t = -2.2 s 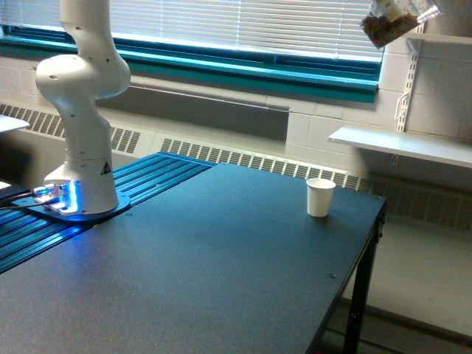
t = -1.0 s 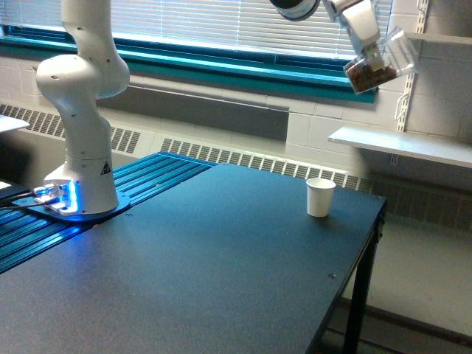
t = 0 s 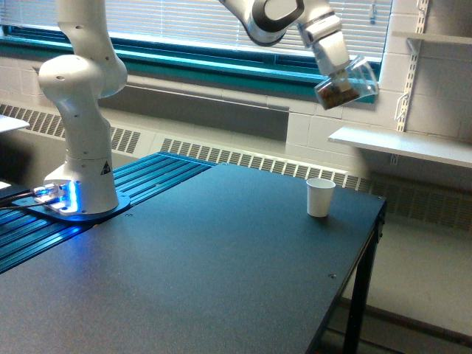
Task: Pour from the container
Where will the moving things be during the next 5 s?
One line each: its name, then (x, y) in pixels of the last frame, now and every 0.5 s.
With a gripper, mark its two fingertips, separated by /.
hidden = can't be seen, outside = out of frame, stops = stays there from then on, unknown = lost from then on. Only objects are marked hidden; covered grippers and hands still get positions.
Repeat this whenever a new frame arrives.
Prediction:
clear plastic cup: (347, 85) (325, 102) (309, 116) (298, 126) (291, 134) (287, 143) (289, 148) (290, 151) (291, 154) (291, 158) (293, 160)
gripper: (344, 92)/(343, 92) (321, 109)/(321, 109) (304, 124)/(304, 124) (295, 131)/(294, 131) (289, 139)/(288, 138) (284, 148)/(283, 147) (286, 152)/(285, 151) (286, 156)/(285, 155) (286, 159)/(286, 158) (288, 161)/(287, 160) (288, 163)/(288, 162)

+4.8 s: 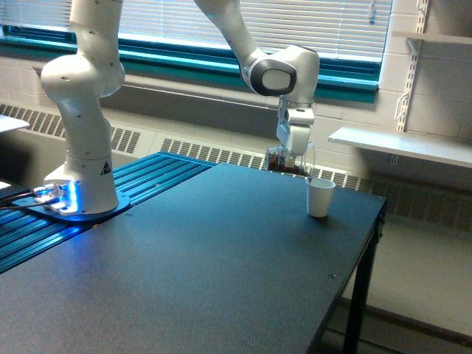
clear plastic cup: (291, 159) (296, 161) (296, 162) (297, 162) (298, 161) (300, 161) stops
gripper: (287, 162)/(287, 161) (292, 163)/(291, 163) (292, 165)/(292, 164) (294, 164)/(293, 163) (293, 164)/(293, 163) (295, 163)/(294, 162) (297, 164)/(297, 163) (298, 165)/(297, 164) (295, 166)/(294, 165) (297, 163)/(296, 163) (298, 162)/(297, 161)

